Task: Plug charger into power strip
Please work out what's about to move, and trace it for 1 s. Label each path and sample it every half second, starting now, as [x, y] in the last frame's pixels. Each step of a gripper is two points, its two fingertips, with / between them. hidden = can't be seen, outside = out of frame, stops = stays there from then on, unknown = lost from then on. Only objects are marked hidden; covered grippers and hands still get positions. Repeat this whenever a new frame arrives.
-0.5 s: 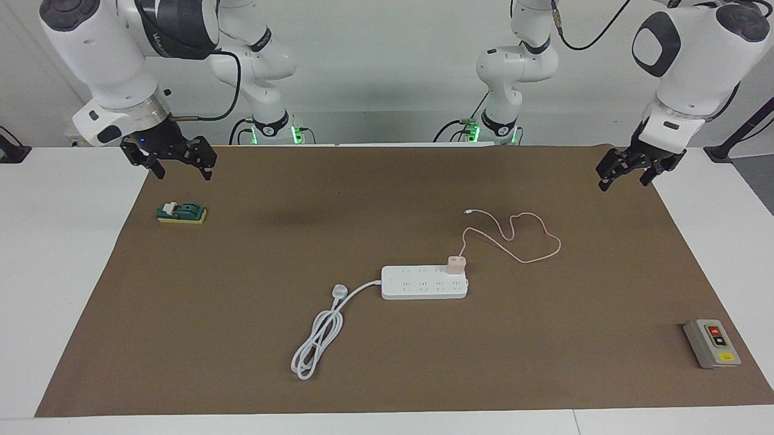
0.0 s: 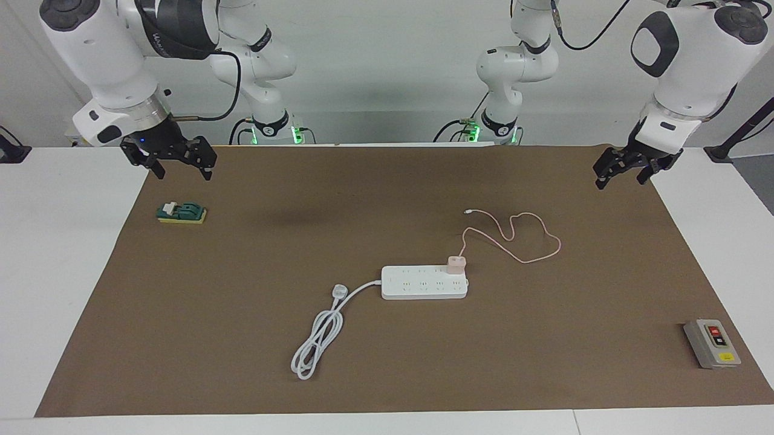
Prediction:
robot's left gripper: [599, 184]/[638, 179] [591, 183]/[631, 180] [580, 179]/[618, 178]

